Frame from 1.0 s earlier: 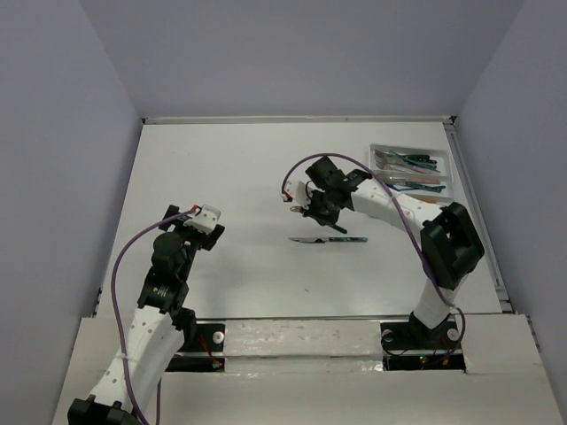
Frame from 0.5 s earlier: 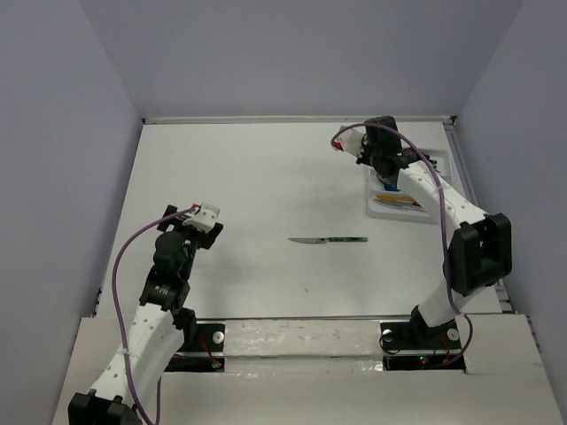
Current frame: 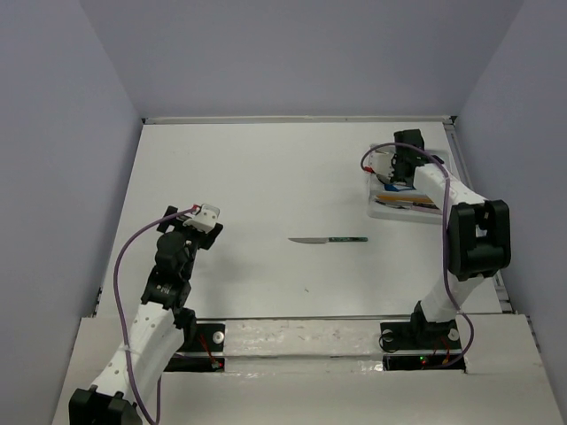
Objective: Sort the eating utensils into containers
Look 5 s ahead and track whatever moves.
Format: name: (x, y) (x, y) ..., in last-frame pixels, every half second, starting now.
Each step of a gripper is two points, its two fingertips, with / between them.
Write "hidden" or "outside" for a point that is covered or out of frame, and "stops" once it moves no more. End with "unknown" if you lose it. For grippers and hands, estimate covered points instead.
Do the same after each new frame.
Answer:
steel knife with green handle: (328, 240) (328, 240) (328, 240) (328, 240) (328, 240) (334, 226) (344, 205) (353, 184) hidden hidden hidden
robot's right gripper: (424, 172)/(424, 169) (417, 181)/(417, 178) (411, 177)/(415, 149) (346, 163)/(358, 130) (339, 238)/(340, 209) (340, 245)/(342, 224) (336, 229)/(336, 228) (368, 184)/(368, 183) (432, 184)/(432, 183) (427, 199)/(427, 197) (423, 188)/(427, 158)

